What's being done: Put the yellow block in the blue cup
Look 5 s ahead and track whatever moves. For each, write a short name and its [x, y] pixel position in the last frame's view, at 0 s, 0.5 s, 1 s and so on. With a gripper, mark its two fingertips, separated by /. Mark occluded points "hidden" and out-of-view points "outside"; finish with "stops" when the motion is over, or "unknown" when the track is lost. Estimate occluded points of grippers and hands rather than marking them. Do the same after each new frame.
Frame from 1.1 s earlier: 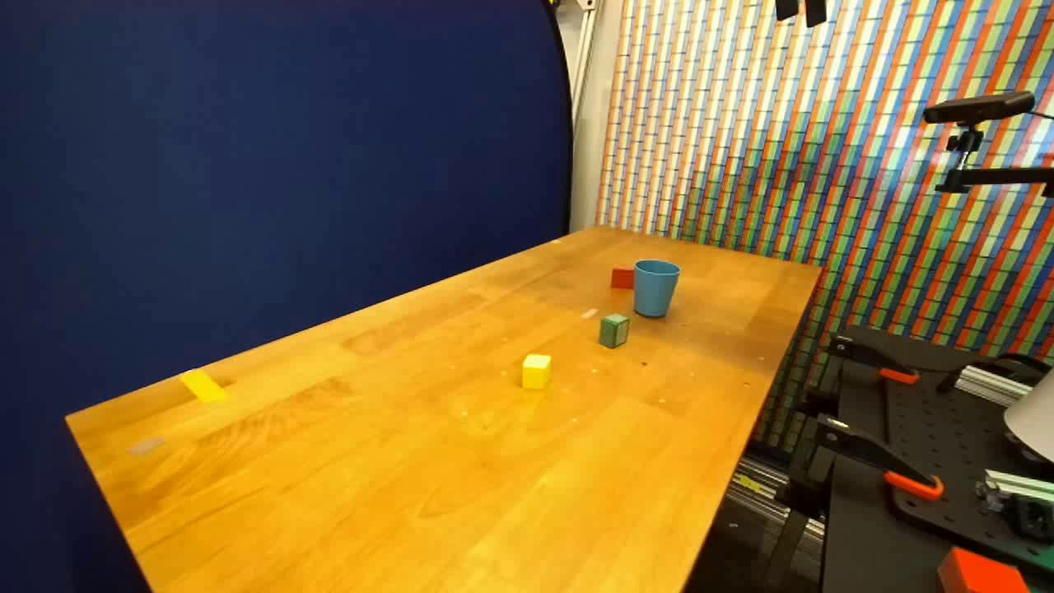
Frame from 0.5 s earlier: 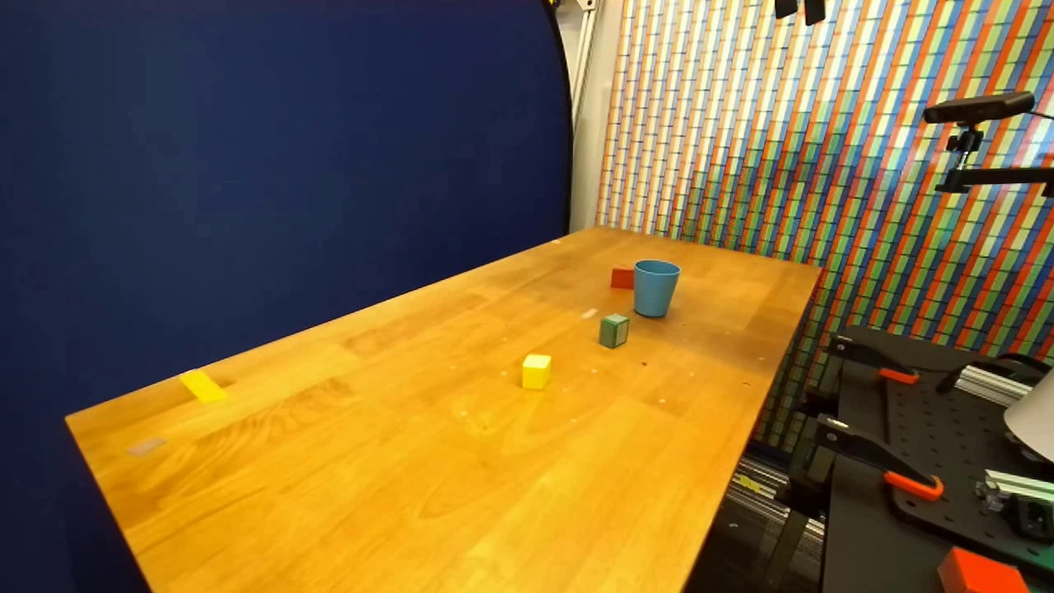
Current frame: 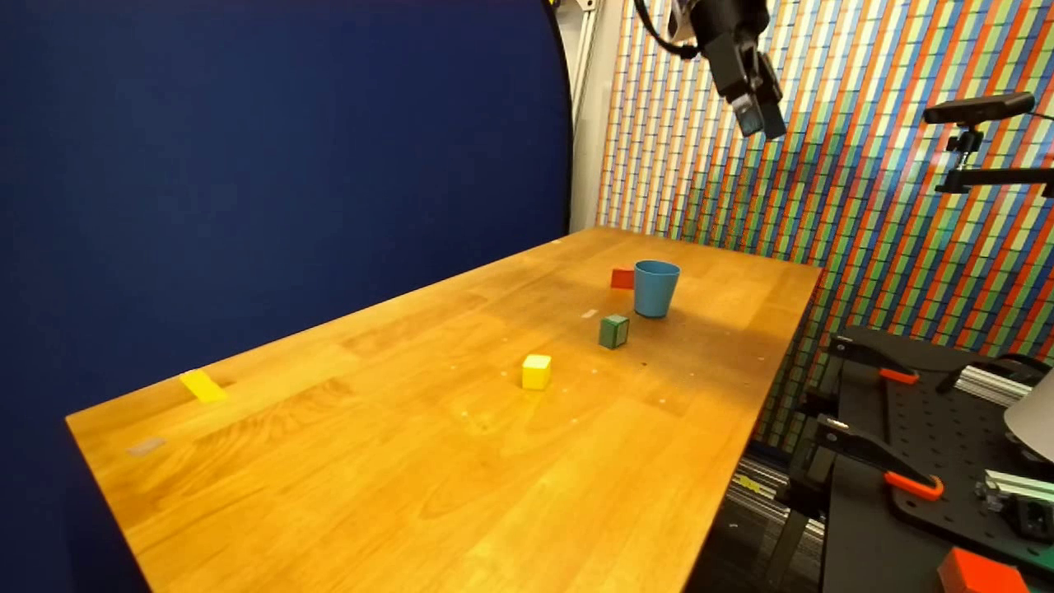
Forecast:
yellow block: [537, 371] [537, 371] [537, 371] [537, 371] hidden hidden hidden [559, 248] [623, 210] [670, 227] [672, 244]
gripper: [777, 137]/[756, 135] [713, 276]/[701, 295] [653, 323]/[641, 348] [610, 355]/[597, 386] [571, 372]/[559, 407] [546, 368]/[535, 396] [551, 365]/[545, 377] [564, 251]/[554, 260] [634, 209]/[622, 218] [688, 231]/[674, 239] [681, 251]/[666, 260]

